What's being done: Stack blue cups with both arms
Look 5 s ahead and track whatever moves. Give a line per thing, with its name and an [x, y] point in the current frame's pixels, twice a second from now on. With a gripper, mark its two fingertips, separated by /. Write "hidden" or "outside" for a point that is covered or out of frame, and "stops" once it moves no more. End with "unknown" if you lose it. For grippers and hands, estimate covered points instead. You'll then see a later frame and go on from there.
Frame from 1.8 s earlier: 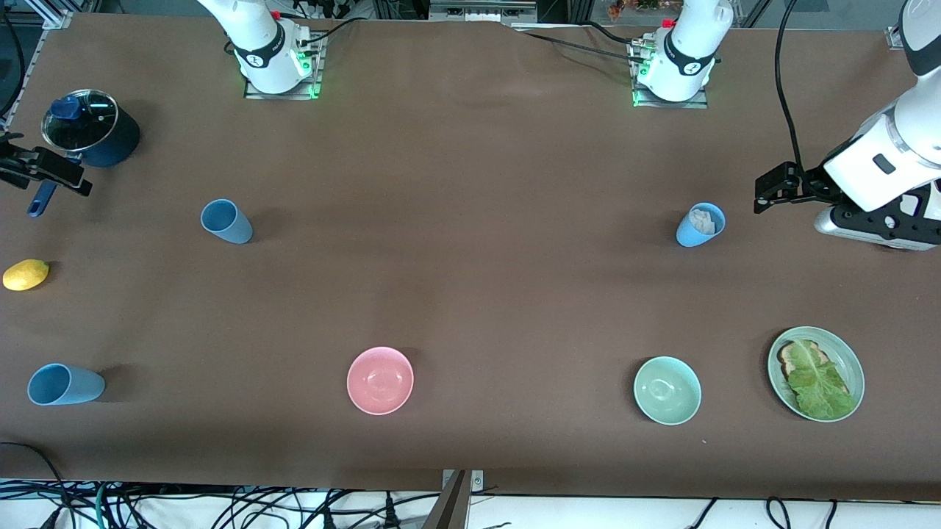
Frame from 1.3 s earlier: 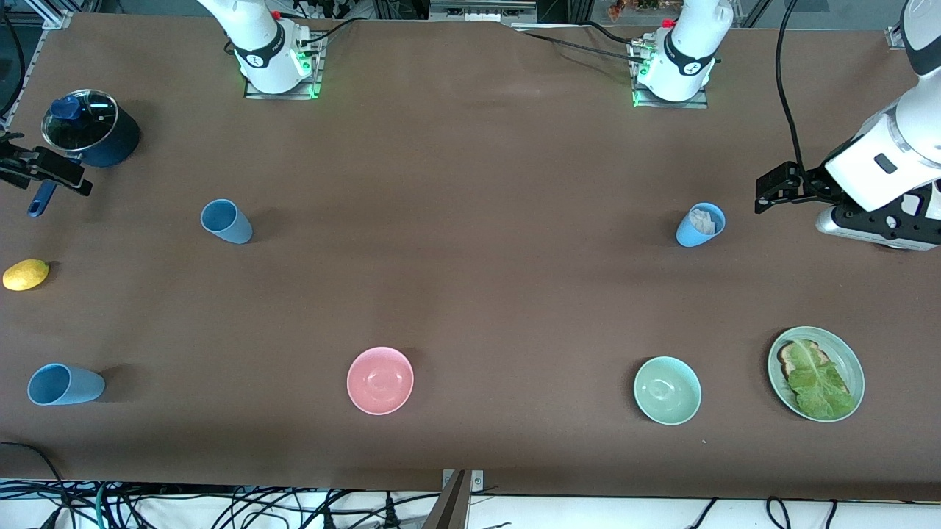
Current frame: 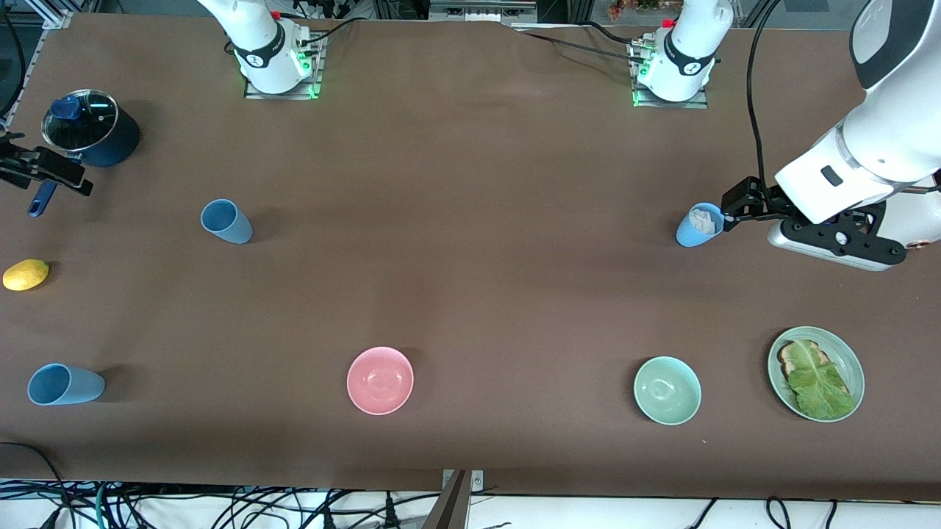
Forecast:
robot's left gripper: [728, 225]/[789, 240] [723, 245]/[782, 259] [733, 248]/[793, 262] [743, 249]/[803, 262] [769, 246]/[832, 257] [784, 243]/[849, 253] [786, 243]/[850, 252] [781, 237]/[844, 247] [749, 250]/[804, 259] [737, 262]/[786, 269] [741, 228]/[788, 236]

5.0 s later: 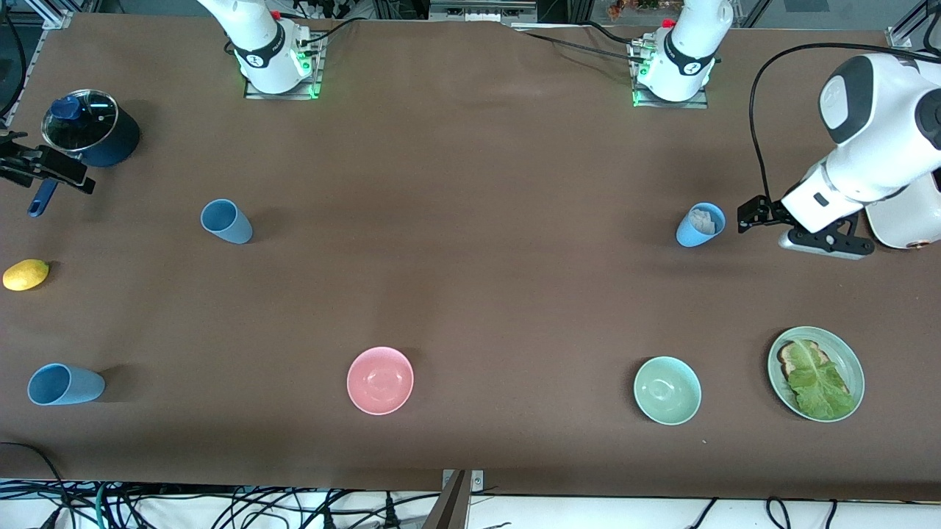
blue cup with white crumpled paper: [700, 225] [700, 225] [700, 225] [700, 225] [700, 225] [703, 228] [710, 229] [745, 213] [710, 206] [623, 194] [544, 193]
robot's left gripper: [741, 228]/[788, 235] [725, 225]/[768, 232] [714, 223]/[755, 230] [707, 222]/[747, 229] [703, 226]/[741, 232] [715, 232]/[724, 233] [722, 234]/[725, 234] [767, 220]/[771, 220] [736, 212]/[740, 213] [640, 194]/[644, 194] [545, 182]/[549, 181]
robot's right gripper: [33, 181]/[89, 188] [33, 181]/[89, 188] [33, 181]/[89, 188] [33, 181]/[89, 188] [32, 181]/[89, 188] [32, 181]/[89, 188] [32, 181]/[89, 188] [32, 181]/[89, 188] [32, 181]/[89, 187] [55, 185]/[108, 191] [113, 194]/[159, 198]

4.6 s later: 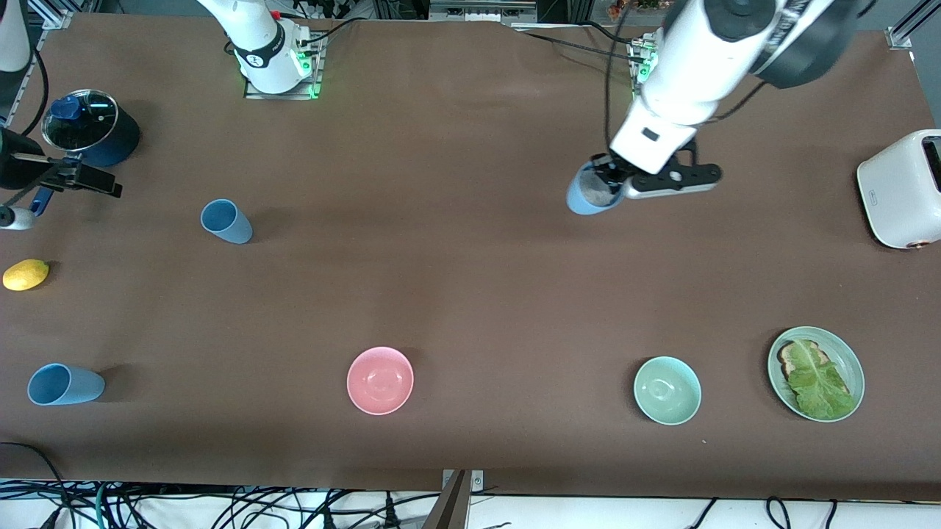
blue cup with white crumpled paper: [595, 190] [524, 195] [481, 203] [466, 215] [453, 225] stops
empty blue cup: [226, 220] [226, 220] [226, 220] [226, 220] [224, 219] [212, 209] [199, 199] [172, 172] [210, 168] [315, 178] [371, 188]
robot's left gripper: [610, 187]/[614, 187] [527, 186]/[530, 185] [486, 203]/[489, 202] [471, 214]/[474, 213] [466, 219]/[468, 217] [460, 223]/[468, 218] [447, 231]/[479, 213] [454, 220]/[494, 207] [514, 198]/[564, 189] [649, 207]/[710, 211] [797, 204]/[862, 211]
robot's right gripper: [67, 186]/[118, 191] [131, 198]/[175, 202] [173, 209]/[212, 212] [191, 216]/[223, 218] [209, 218]/[212, 218] [209, 218]/[211, 218] [192, 210]/[194, 210] [150, 173]/[152, 173] [183, 166]/[185, 167] [293, 174]/[296, 175] [394, 186]/[396, 186]

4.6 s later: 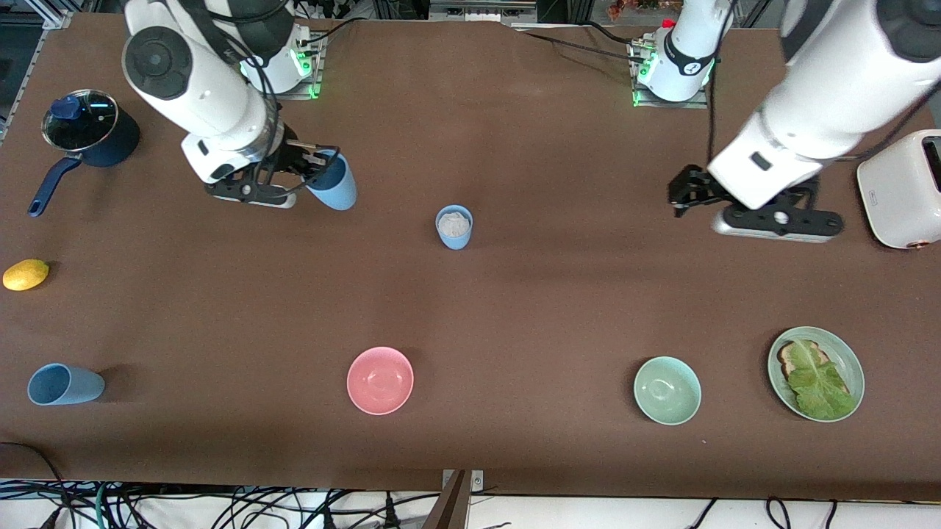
empty blue cup: [331, 179] [377, 190] [423, 200] [454, 204] [451, 204] [452, 209] stops
robot's left gripper: [675, 209]/[736, 215] [809, 202]/[875, 207] [856, 182]/[924, 181] [830, 175]/[897, 178] [835, 177]/[901, 179] [823, 181]/[889, 184] [814, 181]/[879, 185] [811, 182]/[877, 187] [803, 182]/[869, 188] stops
robot's right gripper: [307, 176]/[310, 176] [405, 188]/[407, 188] [425, 208]/[427, 208] [436, 198]/[438, 198] [432, 200]/[434, 201] [432, 202]/[434, 203] [424, 201]/[444, 204] [405, 196]/[448, 204] [294, 201]/[348, 207] [176, 194]/[233, 200] [99, 184]/[153, 189]

